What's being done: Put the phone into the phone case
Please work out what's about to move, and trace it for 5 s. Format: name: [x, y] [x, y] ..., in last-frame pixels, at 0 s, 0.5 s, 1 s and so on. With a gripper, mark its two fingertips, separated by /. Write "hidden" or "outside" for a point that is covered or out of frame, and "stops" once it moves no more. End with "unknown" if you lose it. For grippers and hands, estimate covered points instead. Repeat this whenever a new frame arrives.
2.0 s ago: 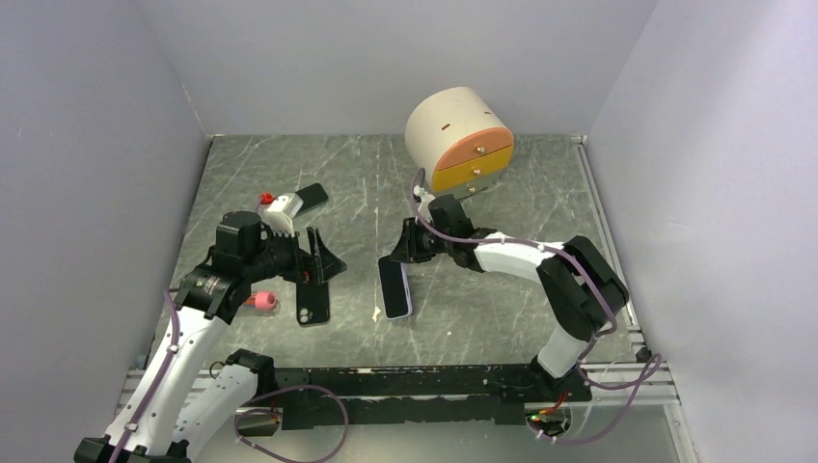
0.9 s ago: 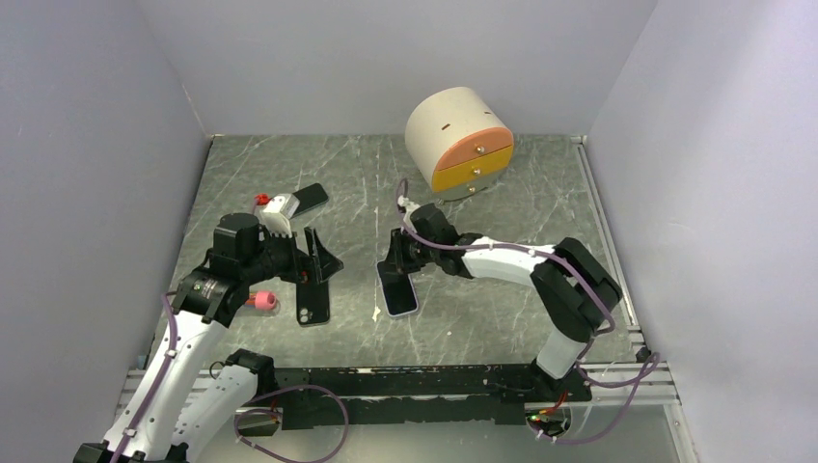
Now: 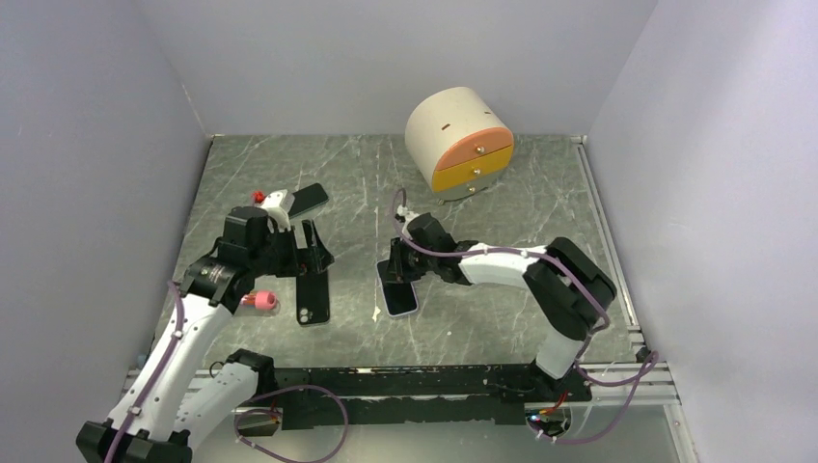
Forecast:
black phone case: [312, 294] [312, 294] [312, 294] [324, 292] [346, 282] [351, 283] [357, 292] [357, 292] [353, 282] [356, 261] [351, 275]
robot's left gripper: [299, 260]/[332, 258] [290, 281]/[320, 271] [292, 291]/[314, 282] [308, 289]/[309, 289] [335, 274]/[335, 274] [348, 272]/[348, 272] [352, 278]/[352, 278] [352, 278]/[352, 278] [328, 250]/[348, 257] [291, 259]/[310, 250] [292, 272]/[309, 261]
robot's right gripper: [383, 278]/[387, 277] [377, 261]/[403, 251] [388, 263]/[413, 252] [393, 267]/[418, 255] [396, 267]/[422, 257] [393, 274]/[407, 269] [379, 269]/[388, 267] [375, 268]/[376, 268] [374, 262]/[375, 263] [382, 250]/[383, 251] [367, 271]/[373, 276]

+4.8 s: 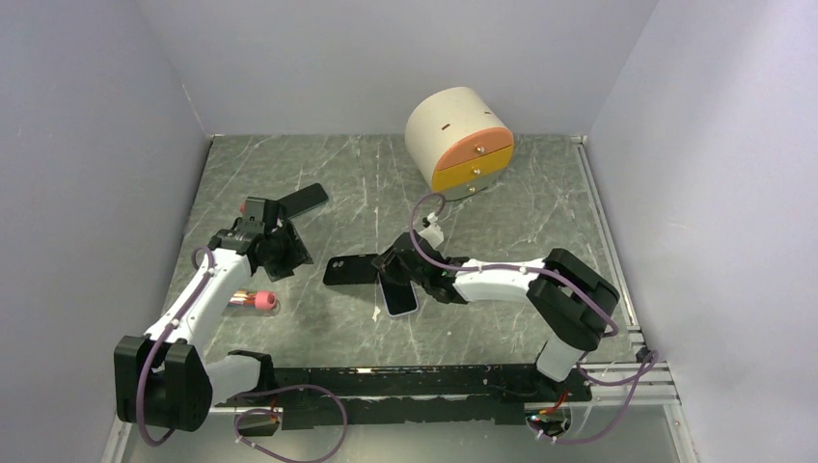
black phone case: [354, 270] [345, 286] stops
dark phone with teal edge: [299, 201] [299, 201] [299, 201] [299, 201] [299, 201] [299, 201] [300, 204] [294, 208] [279, 214] stops
robot's left gripper: [293, 272]/[310, 261] [293, 275]/[309, 263] [279, 259]/[304, 242] [271, 203]/[302, 194] [273, 193]/[300, 183] [293, 188]/[316, 177] [307, 189]/[327, 179] [313, 199]/[334, 189] [292, 231]/[317, 221] [270, 215]/[302, 208] [264, 219]/[295, 214]
robot's right gripper: [374, 261]/[378, 265] [356, 295]/[366, 299] [356, 299]/[381, 304] [364, 285]/[394, 281] [375, 288]/[406, 280] stops

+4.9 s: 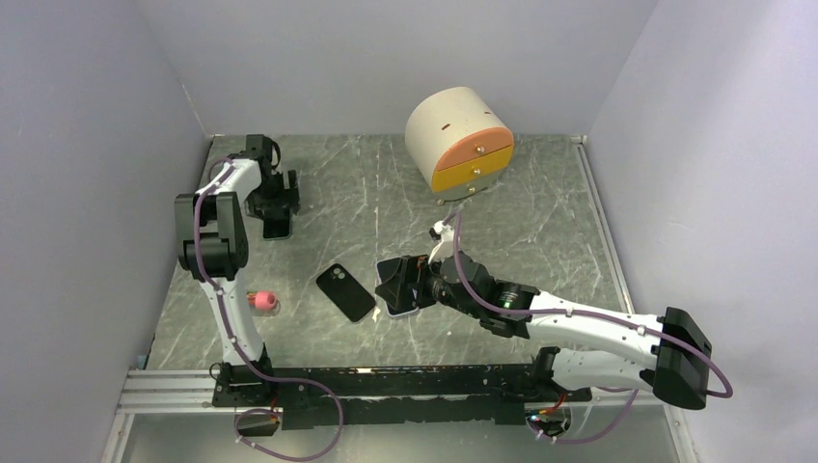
dark phone with teal edge: [277, 215] [276, 215] [275, 214] [282, 230] [289, 239] [292, 249] [294, 254] [296, 256] [301, 256] [323, 263] [341, 270]
robot's left gripper: [265, 219]/[295, 214] [261, 221]/[291, 217] [265, 220]/[289, 216] [272, 235]/[295, 226] [280, 242]/[302, 228] [284, 257]/[306, 243] [285, 263]/[307, 249] [288, 264]/[309, 249] [294, 264]/[314, 249] [311, 268]/[333, 255] [333, 276]/[355, 263]
robot's right gripper: [377, 288]/[407, 282] [377, 290]/[407, 283] [377, 290]/[407, 283] [382, 289]/[414, 283] [372, 294]/[385, 288] [352, 285]/[361, 280] [352, 282]/[358, 279] [358, 278]/[358, 278] [360, 277]/[362, 277] [358, 268]/[378, 271] [378, 260]/[410, 267]

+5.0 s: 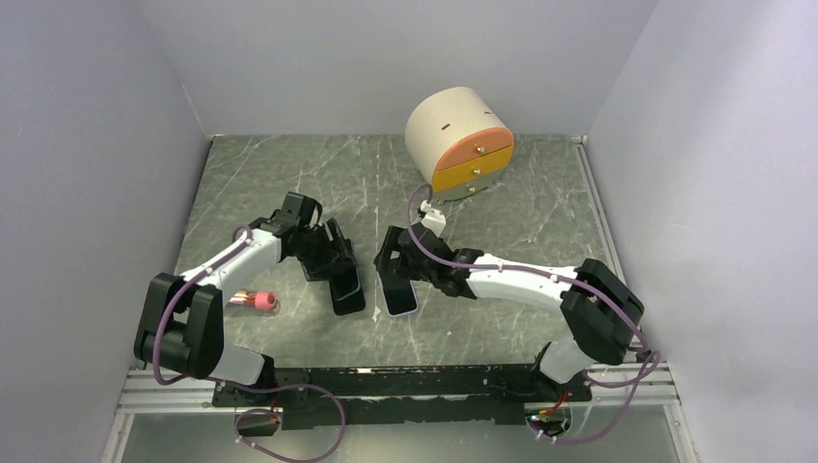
robot's left gripper: [334, 276]/[356, 263] [336, 285]/[358, 271] [334, 289]/[356, 276] [332, 290]/[356, 277] [329, 287]/[356, 273] [317, 269]/[340, 256] [303, 272]/[320, 256] [315, 286]/[328, 272] [319, 287]/[330, 274] [327, 292]/[336, 280] [331, 291]/[339, 282]
robot's right gripper: [377, 259]/[409, 266] [375, 261]/[407, 267] [375, 262]/[406, 268] [373, 262]/[405, 268] [375, 264]/[406, 270] [368, 271]/[393, 271] [357, 283]/[380, 272] [353, 301]/[372, 284] [355, 314]/[373, 293] [353, 313]/[367, 297] [356, 310]/[364, 303]

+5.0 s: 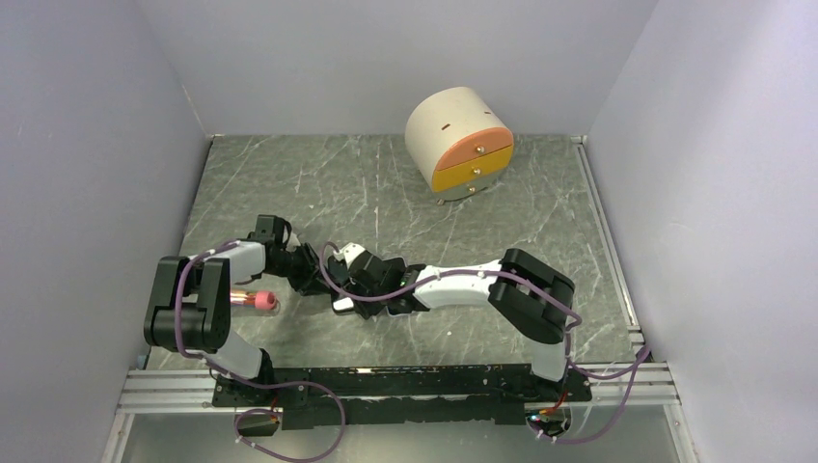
robot's right gripper: [357, 310]/[364, 303] [352, 309]/[365, 300] [357, 295]/[364, 292] [359, 295]/[363, 294] [356, 295]/[362, 294] [354, 288]/[369, 285] [341, 284]/[365, 280] [335, 282]/[361, 282] [336, 276]/[359, 281] [332, 272]/[350, 278] [331, 273]/[340, 276]

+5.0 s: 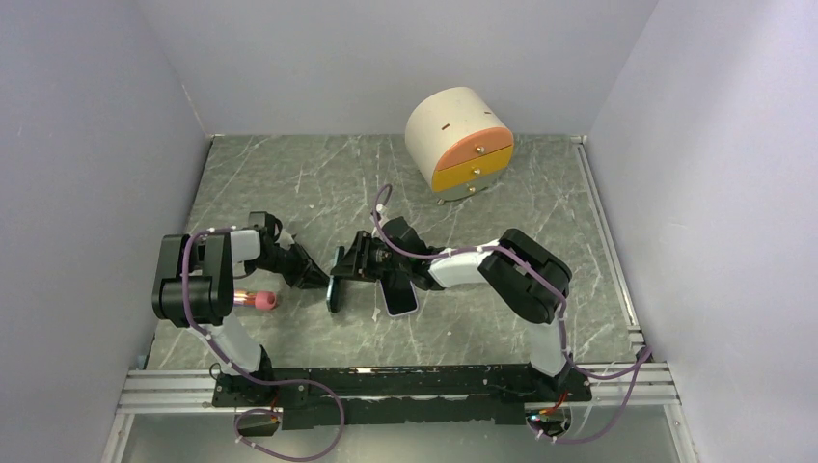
black phone case: [336, 280] [338, 280] [344, 281] [349, 281] [353, 279] [358, 272] [358, 265] [358, 260] [359, 262] stops
dark phone with teal edge: [335, 279] [337, 279] [343, 280] [348, 280] [352, 278] [357, 271] [357, 265] [358, 260] [359, 262] stops
robot's left gripper: [330, 284]/[332, 281] [330, 285]/[333, 281] [333, 285]/[336, 280] [336, 286]/[340, 281] [334, 286]/[340, 280] [331, 247]/[345, 235] [346, 251]/[349, 244] [360, 256]/[361, 255] [361, 257]/[361, 257] stops
robot's right gripper: [331, 273]/[340, 276] [331, 275]/[345, 279] [335, 276]/[351, 280] [352, 280]/[355, 281] [356, 278]/[357, 278] [372, 266]/[373, 266] [371, 263]/[372, 263] [368, 260]/[369, 260] [368, 243]/[373, 242] [364, 234]/[366, 234] [363, 234]/[370, 236]

